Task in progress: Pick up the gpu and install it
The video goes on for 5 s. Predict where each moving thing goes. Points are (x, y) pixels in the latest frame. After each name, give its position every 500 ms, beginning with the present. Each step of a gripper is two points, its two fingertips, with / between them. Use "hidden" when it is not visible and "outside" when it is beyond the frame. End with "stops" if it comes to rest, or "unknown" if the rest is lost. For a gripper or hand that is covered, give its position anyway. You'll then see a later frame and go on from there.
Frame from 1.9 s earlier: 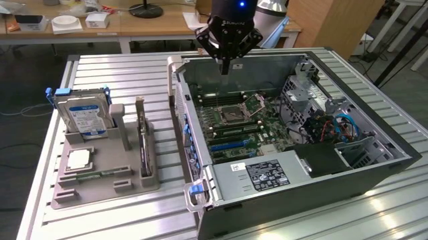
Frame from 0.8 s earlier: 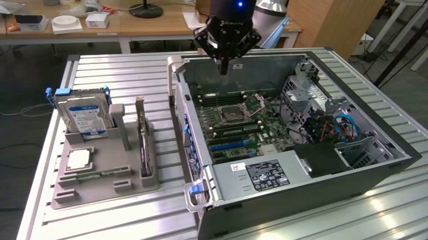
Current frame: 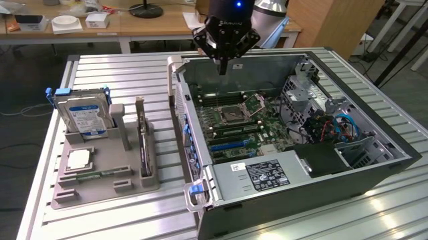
gripper: (219, 73)/(219, 73) (219, 73)/(218, 73) (218, 73)/(218, 73) (217, 74)/(217, 74) (217, 74)/(217, 74) (216, 74)/(216, 74) (215, 74)/(215, 74) (215, 74)/(215, 74) (213, 74)/(213, 74) (211, 74)/(211, 74) (209, 74)/(209, 74)

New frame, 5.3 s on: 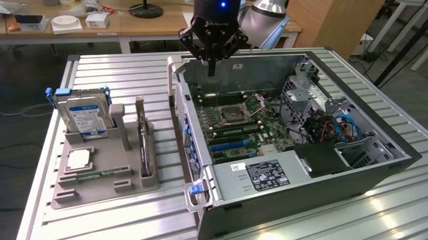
gripper: (208, 74)/(208, 74) (206, 75)/(206, 75) (205, 75)/(204, 75) (203, 75)/(203, 75) (202, 75)/(201, 75) (200, 75)/(200, 75) (199, 75)/(198, 75) (197, 76)/(197, 76) (196, 76)/(195, 76) stops

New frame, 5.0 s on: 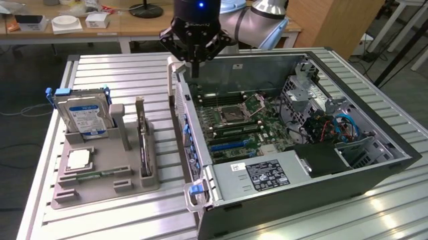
gripper: (193, 76)/(193, 76) (192, 76)/(191, 76) (190, 76)/(190, 76) (189, 76)/(188, 76) (187, 77)/(187, 77) (186, 77)/(186, 77) (185, 77)/(184, 77) (183, 77)/(183, 77) (182, 77)/(181, 77) stops

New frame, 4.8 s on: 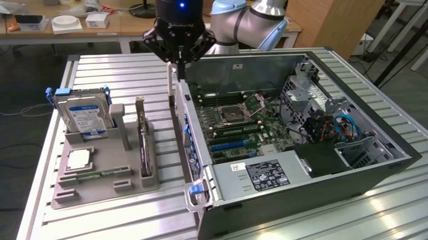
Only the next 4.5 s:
gripper: (180, 77)/(179, 77) (178, 77)/(178, 77) (177, 78)/(176, 78) (175, 78)/(175, 78) (173, 78)/(173, 78) (171, 78)/(171, 78) (170, 78)/(169, 78) (168, 78)/(168, 78) stops

